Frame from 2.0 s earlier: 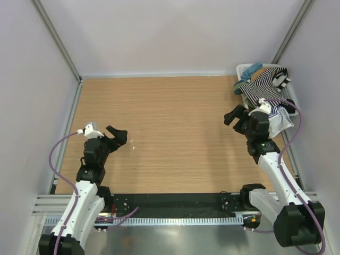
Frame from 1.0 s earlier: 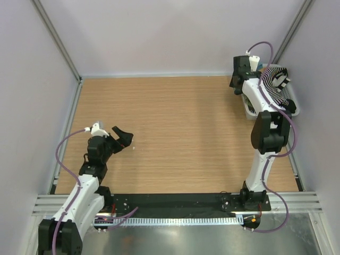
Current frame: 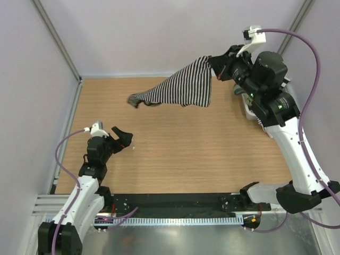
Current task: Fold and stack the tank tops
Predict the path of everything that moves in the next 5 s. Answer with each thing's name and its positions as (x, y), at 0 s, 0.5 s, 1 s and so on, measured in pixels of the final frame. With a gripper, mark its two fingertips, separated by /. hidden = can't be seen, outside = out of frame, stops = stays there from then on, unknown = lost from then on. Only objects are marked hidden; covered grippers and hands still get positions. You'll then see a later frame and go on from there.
black-and-white striped tank top: (183, 89) (177, 148) (178, 150) (178, 150) (178, 150) (178, 150) (178, 131) (178, 86) (177, 117) stops
robot's left gripper: (119, 140)/(131, 134) (117, 141)/(130, 134) (126, 151)/(139, 144) (134, 164)/(146, 157) (144, 166)/(148, 164) (145, 166)/(146, 166) (141, 137)/(141, 137) (122, 115)/(124, 114) (119, 150)/(132, 140) (129, 149)/(143, 141) (123, 148)/(137, 139)
robot's right gripper: (210, 58)/(211, 58) (200, 120)/(211, 121) (198, 134)/(210, 134) (193, 127)/(205, 127) (168, 122)/(179, 118) (165, 130)/(171, 126) (178, 101)/(178, 101) (225, 81)/(240, 89) (225, 115)/(239, 123) (219, 130)/(230, 135) (215, 147)/(223, 150)

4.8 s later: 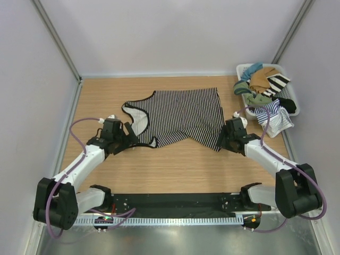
robot's left gripper: (125, 148)/(139, 140) (119, 152)/(133, 142) (120, 150)/(129, 142) (122, 143)/(123, 143) (117, 139)/(120, 135) (129, 131)/(140, 125) (147, 139)/(156, 136) (151, 140)/(160, 138) (153, 142)/(162, 140) (159, 137)/(161, 137) (156, 130)/(156, 130)
robot's right gripper: (217, 144)/(227, 147) (219, 149)/(219, 149) (222, 133)/(222, 133) (227, 116)/(227, 116) (221, 111)/(221, 111) (218, 106)/(228, 113) (222, 121)/(230, 127) (221, 131)/(226, 135) (223, 132)/(223, 132) stops

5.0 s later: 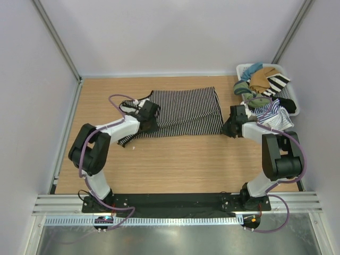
black-and-white striped tank top: (174, 114) (173, 113) (173, 112) (175, 113) (176, 115) (176, 116) (176, 116) (176, 117) (172, 123) (167, 130) (167, 132)
robot's left gripper: (155, 130)/(156, 130) (153, 124)/(154, 124) (150, 110)/(158, 105) (136, 130)/(151, 122) (130, 144)/(144, 134) (142, 149)/(153, 139) (147, 139)/(152, 131) (149, 132)/(149, 132) (142, 112)/(142, 112) (140, 149)/(140, 149) (126, 161)/(139, 150)
robot's right gripper: (222, 132)/(222, 132) (221, 132)/(221, 132) (222, 132)/(222, 132) (222, 133)/(222, 133) (222, 139)/(222, 139) (222, 142)/(222, 142) (222, 142)/(222, 142) (222, 140)/(222, 140) (222, 110)/(222, 110) (222, 144)/(222, 145) (223, 144)/(229, 148)

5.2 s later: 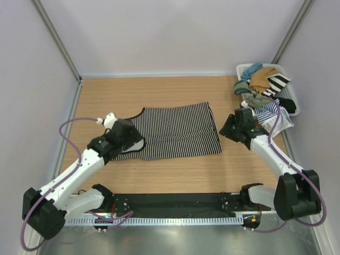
black-and-white striped tank top: (167, 133) (167, 133) (167, 133) (167, 133) (167, 133) (167, 133) (168, 132) (168, 132) (167, 134) (167, 137) (166, 140)
robot's left gripper: (124, 145)/(139, 135) (134, 118)/(145, 112) (136, 112)/(148, 106) (140, 110)/(151, 104) (147, 107)/(147, 107) (141, 107)/(149, 104) (143, 109)/(147, 107) (145, 108)/(145, 108) (147, 108)/(147, 108) (147, 121)/(147, 121) (145, 129)/(145, 129)
robot's right gripper: (220, 132)/(226, 135) (210, 103)/(217, 105) (205, 102)/(211, 105) (206, 101)/(206, 101) (205, 102)/(205, 102) (207, 98)/(207, 98) (207, 98)/(207, 98) (207, 100)/(207, 100) (210, 102)/(210, 102) (213, 112)/(213, 112) (216, 120)/(216, 120)

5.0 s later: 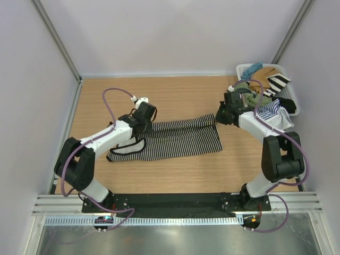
robot's left gripper: (145, 128)/(145, 128) (147, 141)/(147, 141) (142, 147)/(148, 147) (141, 141)/(148, 140) (140, 142)/(146, 141) stops
robot's right gripper: (216, 120)/(216, 120) (217, 131)/(217, 131) (216, 131)/(224, 134) (213, 128)/(220, 130) (213, 133)/(216, 134) (212, 134)/(217, 135) (213, 135)/(216, 136) (214, 136)/(214, 136) (211, 136)/(218, 138) (211, 135)/(218, 137) (213, 134)/(213, 134)

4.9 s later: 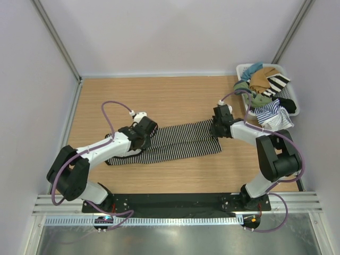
black-and-white striped tank top: (164, 143) (164, 143) (165, 146) (165, 146) (165, 146) (165, 146) (169, 141) (174, 135) (177, 133) stops
robot's left gripper: (141, 144)/(145, 143) (143, 144)/(147, 144) (144, 144)/(148, 144) (136, 142)/(142, 141) (114, 160)/(125, 145) (117, 163)/(124, 147) (122, 128)/(126, 116) (157, 90)/(162, 81) (146, 98)/(157, 87) (139, 125)/(152, 116) (149, 137)/(160, 131)
robot's right gripper: (213, 134)/(213, 134) (214, 134)/(214, 134) (215, 142)/(217, 143) (217, 143)/(217, 143) (217, 143)/(217, 143) (216, 144)/(216, 144) (210, 149)/(210, 149) (184, 169)/(185, 169) (173, 168)/(182, 168) (190, 141)/(196, 142) (192, 122)/(200, 124)

